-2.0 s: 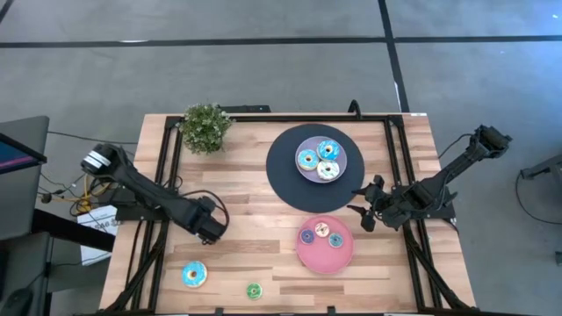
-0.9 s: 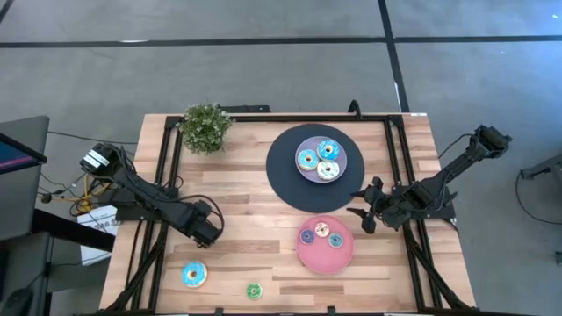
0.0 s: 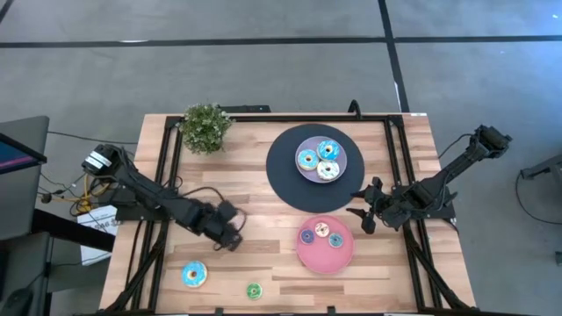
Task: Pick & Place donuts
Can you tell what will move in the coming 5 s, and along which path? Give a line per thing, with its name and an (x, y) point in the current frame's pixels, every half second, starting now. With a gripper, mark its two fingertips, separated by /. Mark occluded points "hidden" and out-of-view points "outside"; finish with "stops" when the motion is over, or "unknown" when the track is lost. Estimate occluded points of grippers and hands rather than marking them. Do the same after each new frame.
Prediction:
small purple donut: hidden (273, 212) (307, 229) (319, 240) (330, 251) (332, 254) stops
robot's left gripper: (229, 225)/(236, 232) (275, 208)/(278, 218) (308, 222)/(309, 234) (334, 243)/(334, 255) (329, 247)/(330, 259) (329, 247)/(330, 262) (330, 238)/(329, 255) (293, 218)/(293, 218) (261, 231)/(261, 231) (262, 247)/(262, 248) (265, 238)/(264, 252)
robot's right gripper: (346, 208)/(350, 196) (346, 208)/(350, 196) (346, 208)/(349, 196) (346, 208)/(349, 196) (345, 209)/(348, 196) (345, 209)/(348, 196) (345, 209)/(348, 196) (345, 209)/(348, 196) (345, 209)/(348, 196) (345, 208)/(348, 196) (345, 197)/(347, 191)

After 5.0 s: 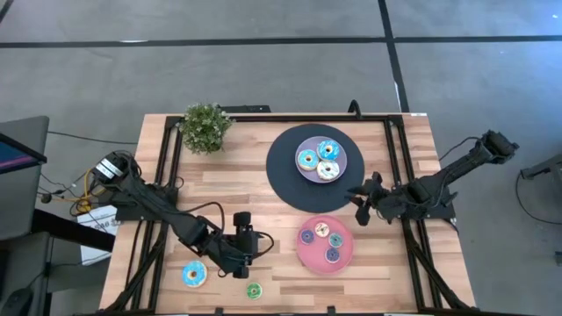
robot's left gripper: (265, 238)/(264, 252) (266, 235)/(266, 249) (266, 235)/(267, 249) (264, 243)/(264, 257) (264, 243)/(264, 257) (265, 241)/(264, 259) (259, 249)/(260, 269) (264, 253)/(268, 274) (262, 269)/(265, 290) (257, 277)/(261, 298) (256, 277)/(260, 298)
robot's right gripper: (345, 197)/(347, 191) (338, 191)/(338, 191) (346, 186)/(346, 186) (351, 186)/(351, 186) stops

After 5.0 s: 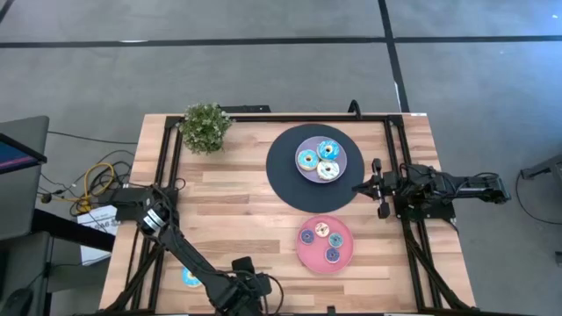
small green donut: hidden hidden hidden hidden (320, 246) (320, 258) stops
robot's left gripper: (256, 277)/(260, 298) (251, 279)/(256, 298) (252, 282)/(255, 297) (292, 262)/(294, 276) (318, 240)/(321, 253) (323, 256)/(324, 269) (317, 248)/(320, 263) (316, 245)/(319, 262) (295, 242)/(297, 253) (248, 258)/(248, 258) (212, 250)/(212, 250)

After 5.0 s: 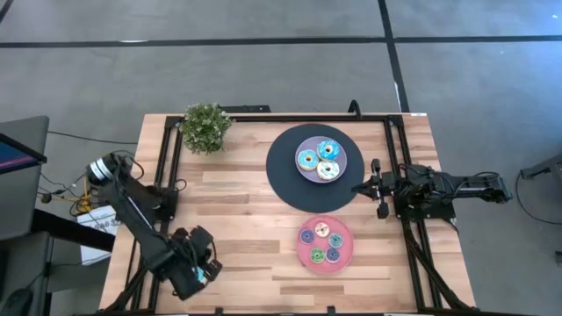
large blue donut: (194, 274) (194, 274) (194, 274) (194, 274) (194, 274) (196, 274) (211, 268) (255, 243) (316, 190) (313, 172) (307, 159)
robot's left gripper: (212, 250)/(212, 250) (199, 250)/(204, 255) (179, 259)/(191, 270) (181, 263)/(192, 275) (181, 264)/(192, 276) (184, 267)/(190, 274) (195, 267)/(200, 273) (245, 239)/(249, 245) (313, 185)/(315, 189) (309, 168)/(312, 173) (301, 154)/(305, 158)

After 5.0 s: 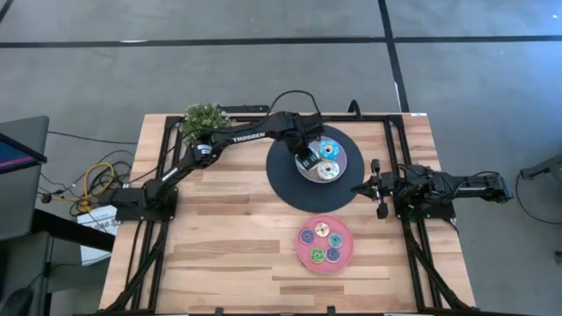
robot's left gripper: (301, 154)/(305, 158) (300, 151)/(304, 155) (300, 152)/(306, 158) (302, 143)/(310, 150) (294, 146)/(301, 157) (277, 186)/(279, 198) (266, 194)/(270, 206) (244, 193)/(247, 204) (249, 196)/(250, 208) (250, 193)/(250, 197) (234, 190)/(234, 191)

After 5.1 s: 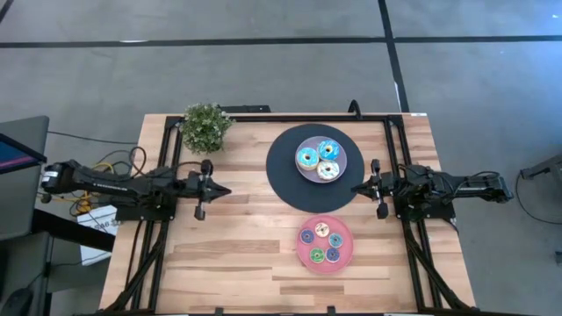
robot's left gripper: (232, 190)/(232, 190) (225, 190)/(225, 190) (221, 186)/(221, 186) stops

